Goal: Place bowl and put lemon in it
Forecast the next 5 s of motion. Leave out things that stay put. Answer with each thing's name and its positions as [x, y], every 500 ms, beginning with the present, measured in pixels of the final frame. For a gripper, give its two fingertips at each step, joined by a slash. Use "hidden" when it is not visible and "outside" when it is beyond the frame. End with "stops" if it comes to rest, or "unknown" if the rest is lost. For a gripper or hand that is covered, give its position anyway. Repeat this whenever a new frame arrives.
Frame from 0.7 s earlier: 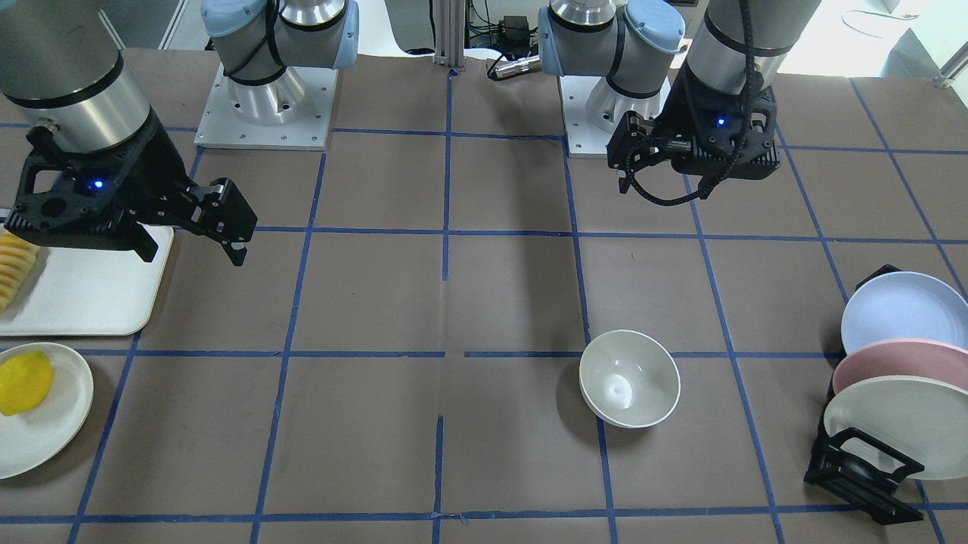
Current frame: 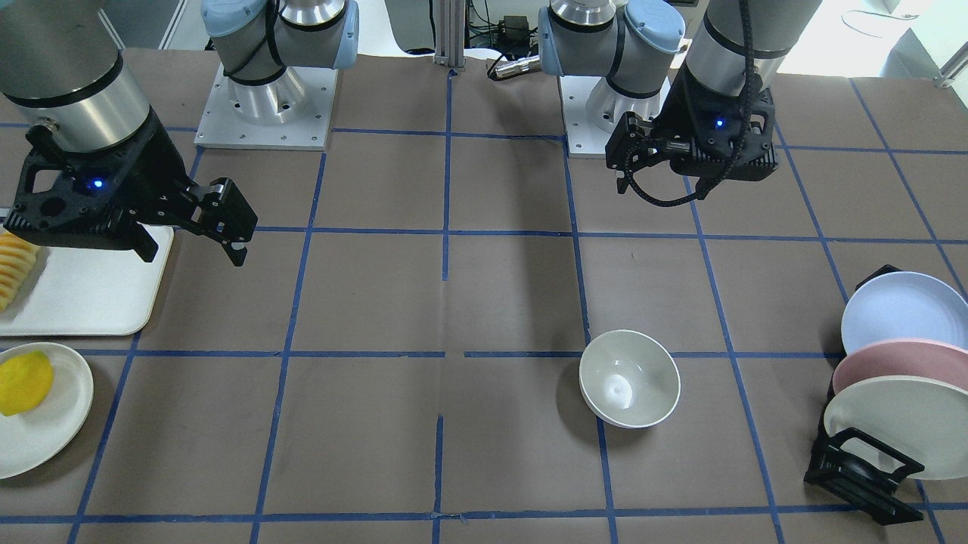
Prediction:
white bowl: [629, 378] [629, 378] [629, 378] [629, 378] [629, 378] [629, 378] [629, 378] [593, 375] [557, 372] [478, 351] [454, 338]
yellow lemon: [23, 382] [23, 382] [23, 382] [23, 382] [23, 382] [23, 382] [23, 382] [13, 382] [3, 381] hidden [5, 283]
robot's left gripper: [695, 195]/[624, 190] [696, 200]/[625, 195] [720, 212]/[649, 210] [738, 275]/[671, 277] [732, 353]/[671, 355] [714, 380]/[657, 382] [690, 387]/[659, 388] [667, 393]/[667, 393] [622, 376]/[622, 376] [533, 350]/[533, 350] [503, 338]/[503, 338]
robot's right gripper: [243, 258]/[163, 253] [238, 261]/[158, 255] [117, 269]/[37, 263] [12, 266]/outside outside [13, 328]/outside [44, 377]/outside [57, 375]/outside [44, 374]/[5, 375] [4, 332]/outside [42, 276]/outside

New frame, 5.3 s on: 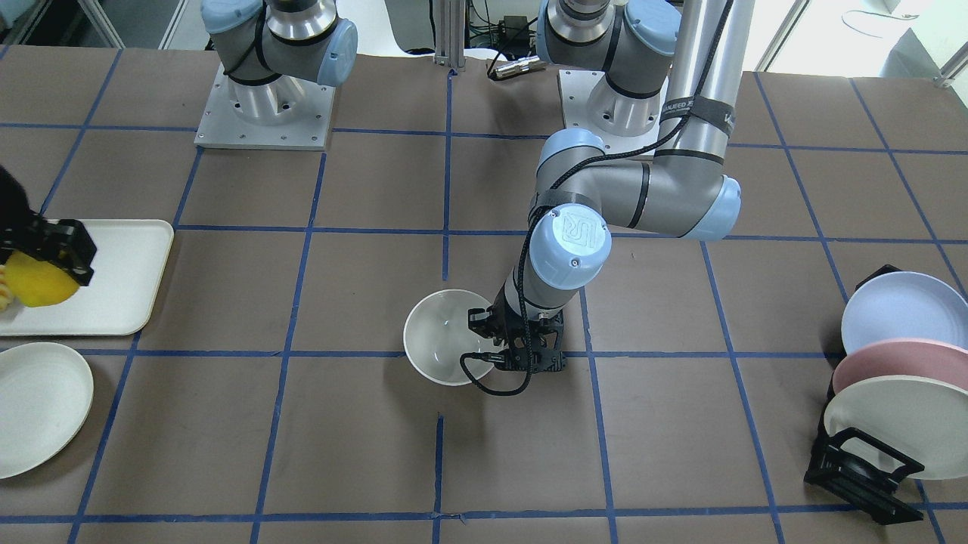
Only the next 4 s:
yellow lemon: [41, 278] [179, 290] [318, 302] [380, 319] [425, 337] [454, 349] stops
robot's left gripper: [501, 337]/[501, 337] [507, 341]/[489, 340] [615, 334]/[550, 333] [675, 283]/[603, 283] [693, 239]/[621, 241] [705, 228]/[634, 231] [704, 225]/[632, 228] [699, 224]/[627, 226] [695, 217]/[623, 219]
robot's right gripper: [128, 277]/[80, 271] [273, 275]/[228, 268] [344, 288]/[300, 285] [450, 327]/[412, 324] [473, 344]/[438, 343] [474, 350]/[438, 349] [472, 317]/[411, 313] [380, 224]/[309, 219] [282, 176]/[205, 170]

